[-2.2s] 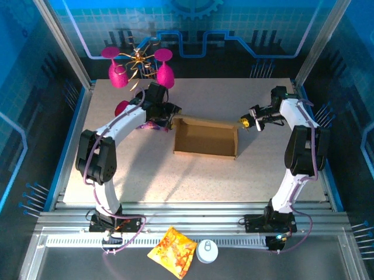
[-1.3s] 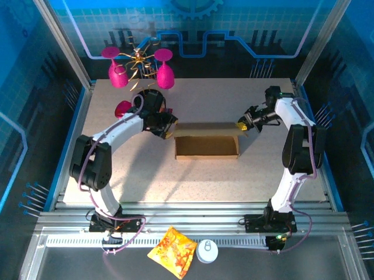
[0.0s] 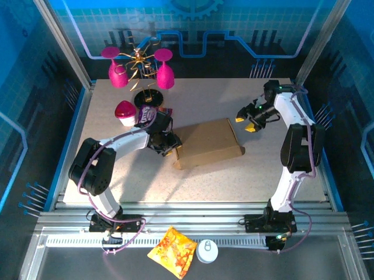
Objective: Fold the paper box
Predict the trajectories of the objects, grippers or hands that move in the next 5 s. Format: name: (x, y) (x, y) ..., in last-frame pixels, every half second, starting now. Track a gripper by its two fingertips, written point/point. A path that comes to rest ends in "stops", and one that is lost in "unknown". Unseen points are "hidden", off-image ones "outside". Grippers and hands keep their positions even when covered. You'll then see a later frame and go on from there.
brown cardboard box: (208, 143) (207, 143) (203, 143) (199, 142) (198, 141) (200, 140) (202, 140) (202, 138) (200, 138) (195, 138) (189, 135)
robot's left gripper: (172, 152)/(179, 147) (174, 149)/(178, 147) (172, 147)/(173, 147) (166, 146)/(167, 146) (165, 145)/(165, 145) (150, 137)/(156, 126) (159, 146)/(163, 129) (174, 148)/(175, 133) (177, 144)/(176, 134) (169, 150)/(168, 139) (162, 149)/(160, 139)
robot's right gripper: (237, 122)/(245, 129) (241, 129)/(249, 137) (239, 125)/(248, 134) (220, 129)/(228, 137) (214, 133)/(219, 140) (220, 132)/(222, 139) (225, 134)/(228, 143) (225, 134)/(227, 144) (225, 129)/(228, 144) (236, 102)/(241, 114) (230, 112)/(240, 111)

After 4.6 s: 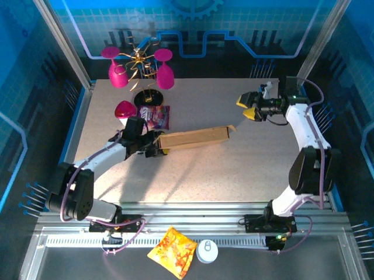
brown cardboard box: (194, 138) (188, 134) (182, 130) (181, 129) (181, 128) (181, 128) stops
robot's left gripper: (168, 150)/(167, 140) (161, 149)/(160, 139) (159, 146)/(157, 137) (159, 145)/(157, 135) (160, 144)/(158, 135) (160, 144)/(158, 134) (160, 143)/(158, 134) (160, 143)/(158, 134) stops
robot's right gripper: (237, 103)/(243, 113) (229, 117)/(240, 112) (221, 111)/(226, 104) (217, 114)/(219, 112) (214, 111)/(215, 110) (216, 112)/(216, 111) (214, 108)/(214, 108) (215, 109)/(215, 109) (214, 113)/(220, 109) (223, 103)/(230, 100) (216, 106)/(221, 105)

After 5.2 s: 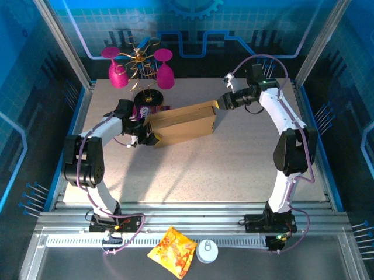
robot's left gripper: (160, 140)/(158, 131) (160, 140)/(158, 131) (160, 140)/(158, 131) (160, 139)/(158, 130) (160, 137)/(158, 127) (158, 140)/(157, 124) (155, 139)/(155, 123) (154, 143)/(154, 123) (146, 143)/(140, 125) (126, 122)/(129, 116) (142, 123)/(150, 122)
robot's right gripper: (216, 106)/(220, 104) (215, 105)/(217, 104) (215, 104)/(215, 104) (213, 106)/(213, 106) (213, 107)/(214, 107) (213, 107)/(213, 107) (213, 107)/(213, 107) (212, 107)/(212, 107) (212, 106)/(212, 106) stops

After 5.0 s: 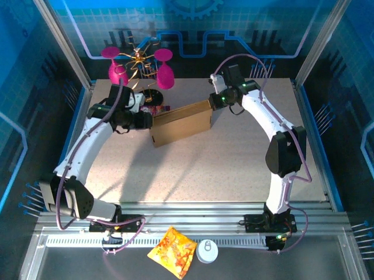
robot's left gripper: (142, 123)/(150, 123) (142, 124)/(147, 124) (145, 118)/(146, 118) (148, 122)/(148, 122) (151, 123)/(151, 122) (152, 122)/(152, 122) (149, 121)/(149, 121) (148, 121)/(148, 121) (146, 122)/(146, 122) (146, 126)/(147, 126) (137, 131)/(143, 118)

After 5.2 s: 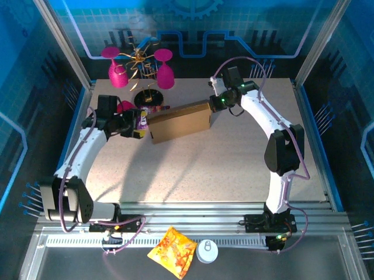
brown cardboard box: (179, 121) (179, 121) (179, 121) (179, 120) (179, 120) (179, 120) (179, 120) (183, 129) (187, 138) (190, 144) (190, 144)
robot's left gripper: (145, 131)/(146, 116) (154, 124)/(152, 112) (154, 124)/(153, 116) (154, 124)/(154, 118) (154, 123)/(154, 119) (154, 122)/(154, 120) (155, 122)/(154, 120) (155, 122)/(154, 120) (159, 131)/(159, 126) (158, 169)/(157, 152) (105, 134)/(114, 113)
robot's right gripper: (211, 107)/(211, 107) (210, 107)/(211, 107) (210, 107)/(211, 107) (208, 109)/(213, 107) (211, 97)/(218, 101) (207, 101)/(213, 107) (208, 104)/(212, 109) (209, 105)/(209, 105) (221, 96)/(224, 101) (227, 101)/(240, 111) (258, 105)/(284, 109)

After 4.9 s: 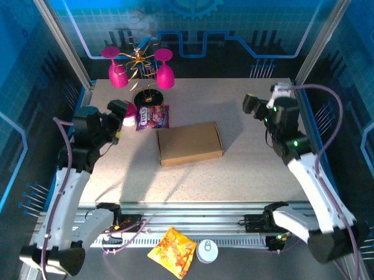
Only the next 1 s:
robot's left gripper: (120, 127)/(126, 107) (101, 151)/(122, 142) (112, 135)/(131, 130)
robot's right gripper: (250, 96)/(274, 100) (250, 139)/(272, 137) (244, 133)/(263, 131)

